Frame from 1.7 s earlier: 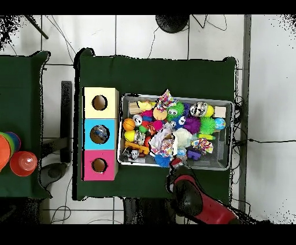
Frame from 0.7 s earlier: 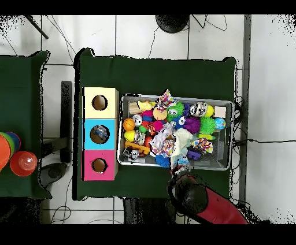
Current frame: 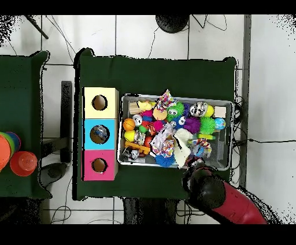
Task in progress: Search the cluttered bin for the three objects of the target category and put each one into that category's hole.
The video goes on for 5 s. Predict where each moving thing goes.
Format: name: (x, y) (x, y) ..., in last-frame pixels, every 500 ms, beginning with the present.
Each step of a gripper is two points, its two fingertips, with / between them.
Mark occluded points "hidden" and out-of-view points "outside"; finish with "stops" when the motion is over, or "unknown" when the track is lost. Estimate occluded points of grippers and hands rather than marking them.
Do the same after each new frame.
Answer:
cream knitted cloth: (182, 147) (183, 147) (184, 147) (184, 147) (184, 147) (184, 147) (185, 145) (187, 143) stops
small confetti-patterned paper wad: (202, 146) (202, 146) (202, 146) (202, 146) (203, 146) (203, 146) hidden hidden hidden hidden (213, 145)
pale blue cloth: hidden hidden hidden hidden hidden hidden (179, 158) (184, 158) (189, 158) (186, 159) (185, 160)
gripper: (196, 160)/(201, 168) (202, 154)/(207, 162) (205, 147)/(211, 155) (209, 142)/(213, 150) (206, 140)/(210, 147) (190, 145)/(194, 153) (183, 152)/(187, 160) (193, 151)/(197, 159) (200, 148)/(204, 156) (197, 149)/(201, 157) (195, 154)/(198, 162)

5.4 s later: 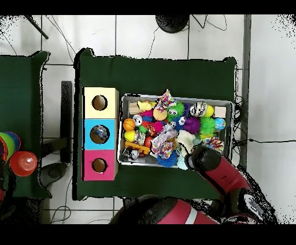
small confetti-patterned paper wad: (214, 145) (214, 145) (214, 145) (215, 146) (218, 144) stops
grey-blue crumpled paper ball: hidden (207, 149) (208, 148) (211, 149) (215, 151) (217, 152) (217, 152) (217, 151) (215, 151) (213, 150) (209, 149)
gripper: (198, 154)/(201, 162) (200, 154)/(203, 162) (202, 155)/(205, 163) (204, 154)/(208, 162) (213, 153)/(216, 161) (213, 153)/(216, 161) (214, 152)/(216, 160) (214, 156)/(214, 156) (213, 156)/(213, 156) (210, 156)/(210, 156) (214, 158)/(214, 158)

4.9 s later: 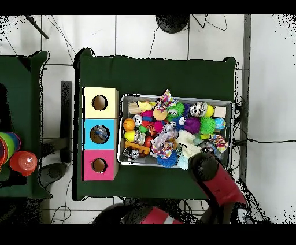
grey-blue crumpled paper ball: (209, 148) (210, 153) (211, 155) (210, 156) hidden hidden hidden hidden hidden hidden hidden
gripper: (213, 157)/(213, 157) (219, 159)/(219, 159) (217, 160)/(217, 160) (213, 162)/(213, 162) (207, 161)/(207, 161) (207, 160)/(207, 160) (206, 151)/(208, 155) (203, 150)/(207, 157) (207, 144)/(211, 152) (210, 142)/(214, 150) (212, 142)/(216, 150)

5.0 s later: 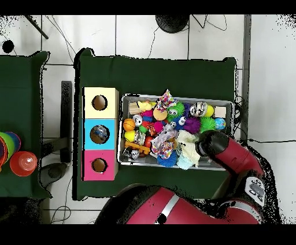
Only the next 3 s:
small confetti-patterned paper wad: hidden hidden (216, 142) (216, 142) (215, 142) hidden (209, 146)
gripper: (212, 142)/(216, 150) (211, 146)/(215, 154) (205, 152)/(208, 160) (201, 149)/(204, 157) (197, 147)/(200, 155) (192, 148)/(194, 153) (195, 146)/(198, 150)

